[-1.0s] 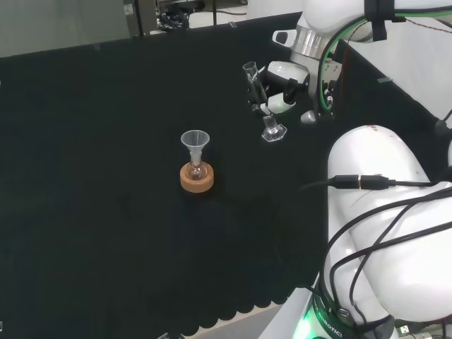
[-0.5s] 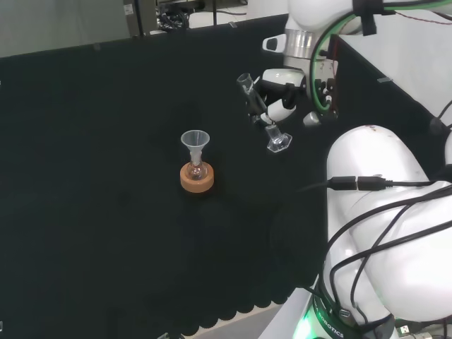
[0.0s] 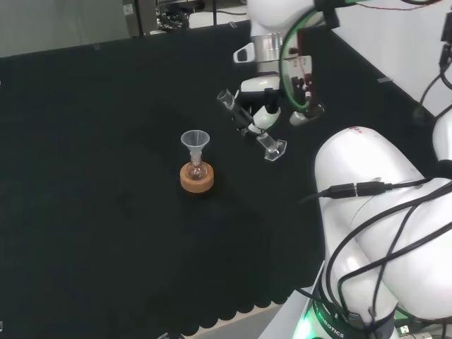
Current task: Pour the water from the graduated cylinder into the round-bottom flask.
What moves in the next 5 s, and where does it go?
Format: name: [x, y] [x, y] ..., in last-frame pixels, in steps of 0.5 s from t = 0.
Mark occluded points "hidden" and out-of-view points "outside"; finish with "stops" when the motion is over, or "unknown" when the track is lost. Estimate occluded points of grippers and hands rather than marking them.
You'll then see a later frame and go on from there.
clear glass graduated cylinder: [251, 124] [243, 133] [246, 136] [248, 138] [250, 140] [249, 139] [248, 136] [246, 134] [246, 133] [244, 131] [246, 129]
robot's hand: [243, 135] [239, 144] [244, 147] [247, 149] [248, 153] [248, 151] [248, 147] [247, 144] [247, 144] [247, 142] [249, 139]

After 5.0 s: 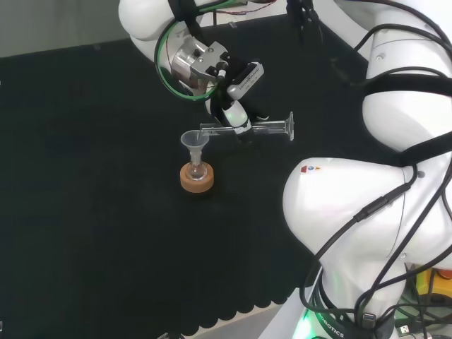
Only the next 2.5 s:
clear glass graduated cylinder: [246, 129] [246, 126] [241, 125] [243, 123] [243, 121] [244, 117]
robot's hand: [249, 139] [249, 137] [244, 136] [246, 134] [245, 132] [245, 127]

